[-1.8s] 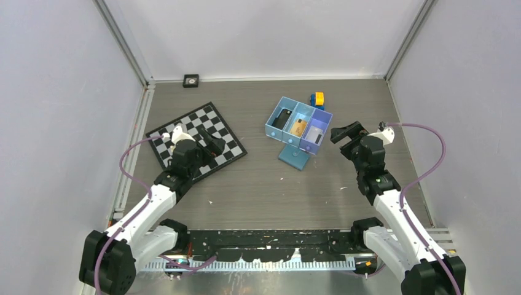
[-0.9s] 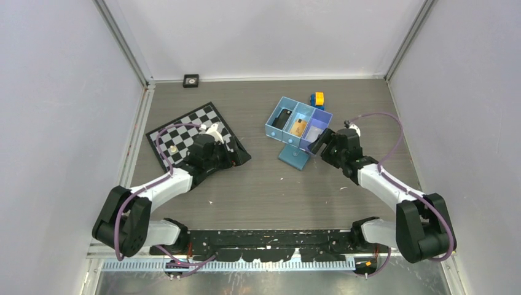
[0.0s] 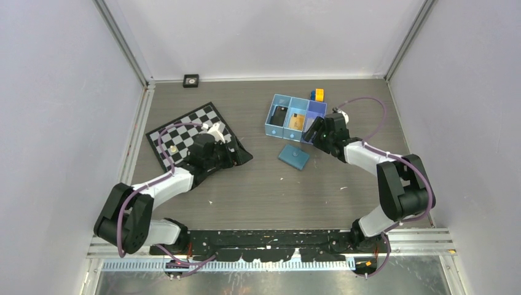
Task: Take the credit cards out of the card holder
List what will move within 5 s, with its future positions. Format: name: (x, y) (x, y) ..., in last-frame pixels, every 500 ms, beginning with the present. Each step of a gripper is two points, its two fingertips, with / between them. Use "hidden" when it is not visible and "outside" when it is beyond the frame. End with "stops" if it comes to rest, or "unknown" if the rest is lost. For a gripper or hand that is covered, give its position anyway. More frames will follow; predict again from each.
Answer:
teal card holder: (294, 156) (291, 157) (274, 158) (272, 158) (269, 157) stops
robot's left gripper: (238, 159)/(252, 156) (240, 160)/(254, 157) (243, 162)/(256, 158) (248, 166)/(260, 162) (252, 166)/(263, 161) (256, 163)/(259, 162) (259, 162)/(259, 162) (258, 162)/(258, 161) (256, 160)/(256, 160) (255, 162)/(255, 162) (258, 164)/(259, 164)
robot's right gripper: (303, 137)/(316, 144) (293, 151)/(307, 156) (278, 153)/(291, 155) (278, 155)/(290, 157) (273, 158)/(280, 160) (268, 160)/(274, 161) (265, 160)/(281, 162) (268, 156)/(277, 155) (286, 152)/(289, 152) (280, 156)/(292, 156) (269, 156)/(286, 154)

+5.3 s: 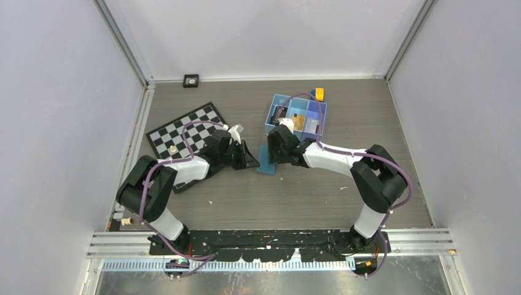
robot's left gripper: (258, 164)/(259, 164) (253, 160)/(254, 160) (252, 163)/(254, 162) (253, 165)/(255, 164) (245, 165)/(260, 163) (249, 166)/(265, 166) (250, 165)/(263, 165) (255, 162)/(260, 162) (253, 157)/(253, 157) (250, 162)/(250, 162) (248, 164)/(249, 164)
robot's right gripper: (271, 158)/(283, 157) (277, 159)/(279, 159) (274, 158)/(282, 157) (278, 158)/(280, 157) (277, 156)/(277, 155) (270, 156)/(271, 156) (268, 155)/(268, 155) (276, 154)/(277, 154) (282, 153)/(284, 152) (284, 153)/(297, 155) (277, 156)/(288, 159)

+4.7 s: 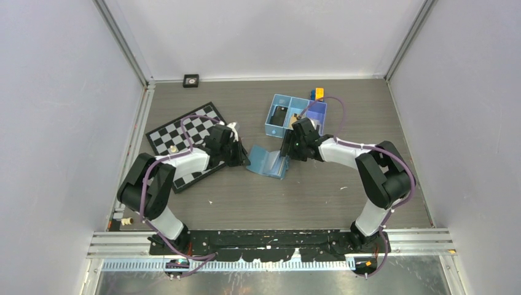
teal card holder: (268, 161) (267, 162) (263, 159) (265, 158) (261, 160) (262, 162) (262, 163) (261, 160) (259, 157) (258, 152) (258, 146)
robot's left gripper: (249, 163)/(249, 163) (247, 163)/(248, 163) (244, 161)/(244, 161) (247, 162)/(248, 162) (253, 165)/(258, 163) (251, 166)/(266, 162) (251, 167)/(263, 165) (254, 166)/(257, 166) (254, 163)/(256, 162) (255, 153)/(256, 153) (256, 148)/(256, 148)
robot's right gripper: (280, 154)/(291, 157) (275, 155)/(288, 158) (274, 156)/(285, 159) (271, 156)/(283, 160) (265, 160)/(277, 162) (264, 161)/(277, 163) (262, 161)/(275, 162) (264, 159)/(277, 162) (268, 157)/(282, 161) (264, 153)/(279, 158) (264, 148)/(275, 154)

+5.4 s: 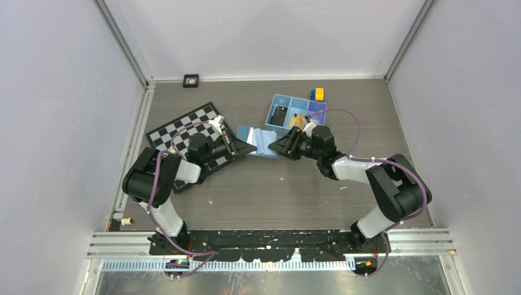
teal card holder: (257, 142) (258, 144) (258, 151) (255, 159) stops
robot's left gripper: (256, 148)/(257, 147) (254, 151)/(257, 147) (252, 155)/(259, 150) (254, 161)/(263, 158) (248, 162)/(257, 158) (246, 162)/(256, 157) (249, 163)/(256, 160) (253, 160)/(254, 160) stops
robot's right gripper: (269, 146)/(274, 150) (271, 147)/(272, 147) (266, 153)/(268, 154) (262, 160)/(264, 160) (267, 158)/(268, 158) (267, 159)/(269, 158) (264, 161)/(266, 160) (266, 159)/(270, 158) (266, 155)/(271, 155) (266, 156)/(269, 156) (262, 158)/(265, 158)

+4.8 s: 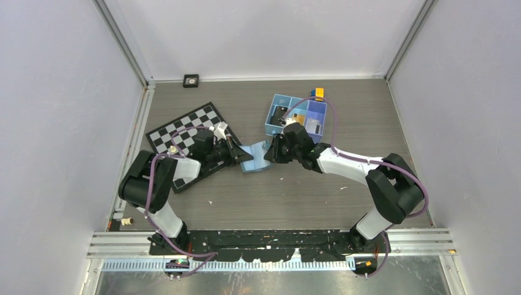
robot's left gripper: (253, 158)/(253, 157) (254, 157)/(255, 156) (255, 155)/(256, 154) (252, 160)/(260, 155) (252, 160)/(258, 157) (250, 159)/(253, 157) (252, 156)/(254, 154) (246, 158)/(252, 155) (243, 160)/(254, 156) (245, 160)/(257, 158) (235, 161)/(247, 157)

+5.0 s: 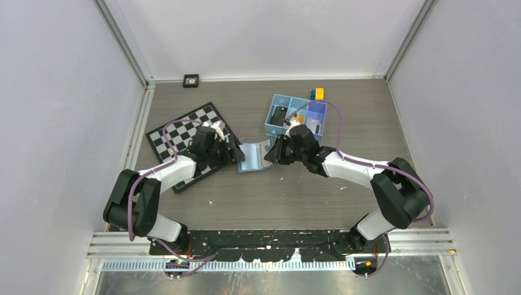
robot's left gripper: (235, 161)/(246, 157) (237, 156)/(248, 150) (253, 161)/(266, 158) (252, 163)/(261, 162) (243, 163)/(254, 160) (238, 160)/(248, 156) (241, 159)/(253, 155) (245, 162)/(258, 157) (248, 159)/(252, 157) (248, 158)/(248, 157) (248, 155)/(248, 155)

